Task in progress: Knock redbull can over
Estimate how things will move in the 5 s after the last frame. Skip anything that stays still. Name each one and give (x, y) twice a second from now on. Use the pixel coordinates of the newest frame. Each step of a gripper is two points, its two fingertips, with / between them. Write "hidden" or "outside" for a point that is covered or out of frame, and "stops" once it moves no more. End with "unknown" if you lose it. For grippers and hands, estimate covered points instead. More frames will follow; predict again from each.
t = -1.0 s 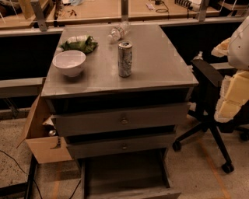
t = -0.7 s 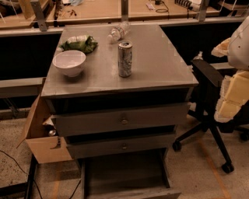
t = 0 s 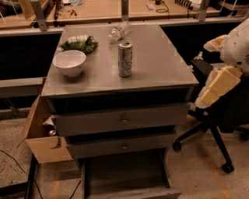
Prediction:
silver Red Bull can: (125, 59) (125, 59) (125, 59) (125, 59) (125, 59) (125, 59) (125, 59) (125, 59) (126, 57) (128, 51) (129, 42)
robot gripper with yellow fingers: (199, 105)/(205, 47) (179, 96)/(192, 48) (156, 88)/(178, 53) (151, 83)/(175, 49) (142, 80)/(168, 48) (131, 76)/(158, 48) (120, 73)/(148, 49) (115, 69)/(139, 49) (115, 62)/(124, 51) (118, 54)/(123, 48) (119, 45)/(123, 39)

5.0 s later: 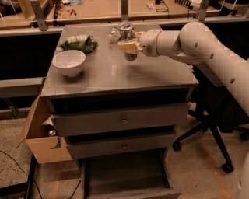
silver Red Bull can: (129, 42) (124, 39) (120, 36) (121, 41) (121, 46) (121, 51) (119, 54) (117, 57) stops
robot gripper with yellow fingers: (119, 45)/(123, 39) (117, 45)/(119, 38) (114, 45)/(116, 38) (117, 50)/(117, 43) (119, 56)/(119, 47) (121, 60)/(120, 49) (123, 63)/(121, 43) (125, 66)/(122, 38) (128, 64)/(127, 30) (135, 49)/(143, 16) (147, 30)/(163, 1)

